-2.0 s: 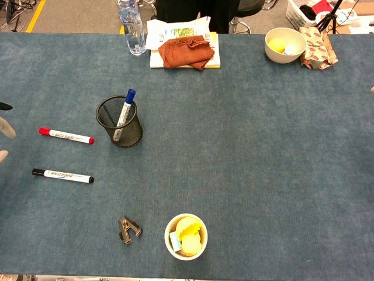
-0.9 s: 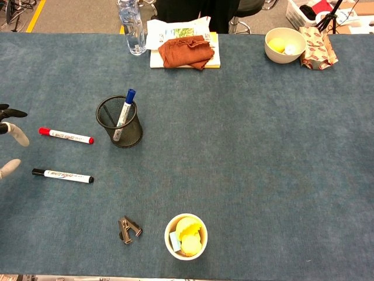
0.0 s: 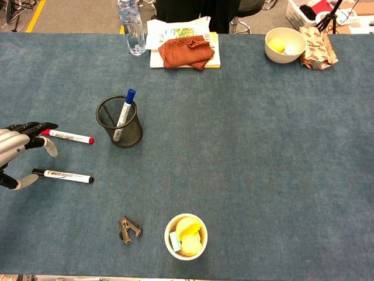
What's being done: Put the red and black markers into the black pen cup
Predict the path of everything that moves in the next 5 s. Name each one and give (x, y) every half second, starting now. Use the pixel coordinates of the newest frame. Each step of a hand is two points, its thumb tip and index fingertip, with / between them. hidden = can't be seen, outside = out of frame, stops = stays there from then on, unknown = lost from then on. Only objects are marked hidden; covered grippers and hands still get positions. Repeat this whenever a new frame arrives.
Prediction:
left robot hand: (37, 176)/(56, 156) (49, 181)/(66, 162) (56, 180)/(70, 164) (61, 181)/(74, 167) (59, 183)/(72, 168) (57, 184)/(68, 170) (59, 183)/(70, 171) (65, 185)/(76, 172) (68, 183)/(76, 173) (68, 184)/(74, 174) (68, 182)/(72, 174)

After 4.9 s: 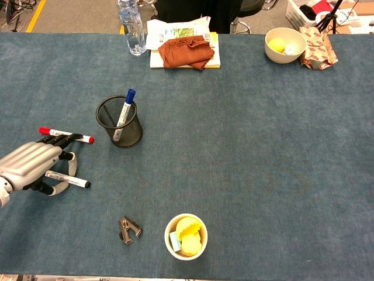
black-capped whiteboard marker: (61, 177) (63, 173) (58, 155) (60, 118) (75, 105) (88, 95) (100, 85) (115, 83) (127, 86) (131, 93) (126, 106)
blue-capped whiteboard marker: (124, 115) (124, 115) (124, 115) (124, 115) (124, 115) (124, 115) (124, 115) (124, 115) (124, 115) (124, 115) (117, 111)
left robot hand: (67, 183)/(72, 175) (69, 179)/(74, 170) (66, 160)/(70, 152) (69, 124)/(71, 113) (82, 110)/(83, 99) (93, 100)/(93, 88) (105, 88)/(102, 76) (119, 85)/(115, 72) (131, 88)/(126, 74) (136, 95)/(131, 83) (135, 100)/(133, 77)

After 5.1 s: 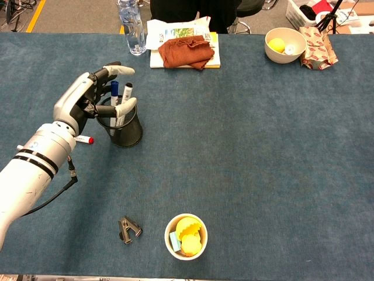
left robot hand: (136, 100)/(134, 71) (126, 107)/(124, 77) (87, 98)/(89, 75) (63, 126)/(71, 106) (65, 150)/(78, 130) (74, 149)/(86, 130) (79, 150)/(89, 133) (79, 150)/(88, 134) (79, 148)/(88, 136) stops

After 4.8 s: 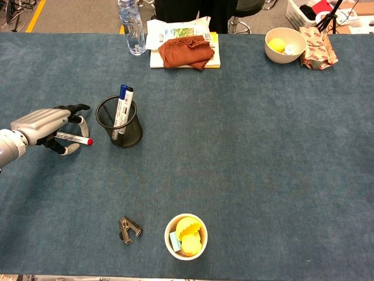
black-capped whiteboard marker: (124, 115) (124, 115) (124, 115) (124, 115) (127, 114) (134, 114) (128, 114) stops
red-capped whiteboard marker: (65, 136) (64, 138) (65, 137) (70, 131) (78, 118) (85, 106) (79, 97) (84, 88) (88, 79) (91, 75) (99, 84)
blue-capped whiteboard marker: (119, 112) (119, 112) (119, 112) (119, 112) (122, 110) (129, 110) (122, 110) stops
black mesh pen cup: (120, 122) (120, 122) (120, 122) (120, 122) (122, 120) (127, 117) (121, 119) stops
left robot hand: (79, 145)/(87, 137) (77, 145)/(84, 139) (77, 144)/(83, 138) (82, 136)/(88, 129) (92, 120)/(96, 112) (97, 106)/(101, 98) (92, 98)/(96, 89) (96, 89)/(101, 80) (99, 81)/(103, 71) (101, 76)/(105, 65) (108, 82)/(112, 70)

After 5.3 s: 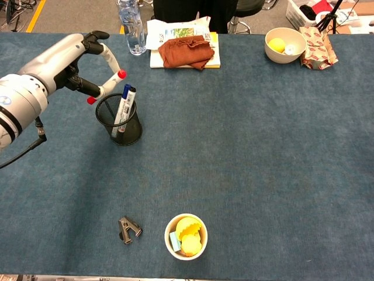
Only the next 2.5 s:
red-capped whiteboard marker: (107, 87) (119, 97) (117, 105) (127, 118) stops
left robot hand: (114, 84)/(117, 71) (126, 93)/(129, 80) (121, 98)/(123, 87) (120, 109)/(116, 59) (89, 121)/(98, 74) (46, 140)/(67, 98)

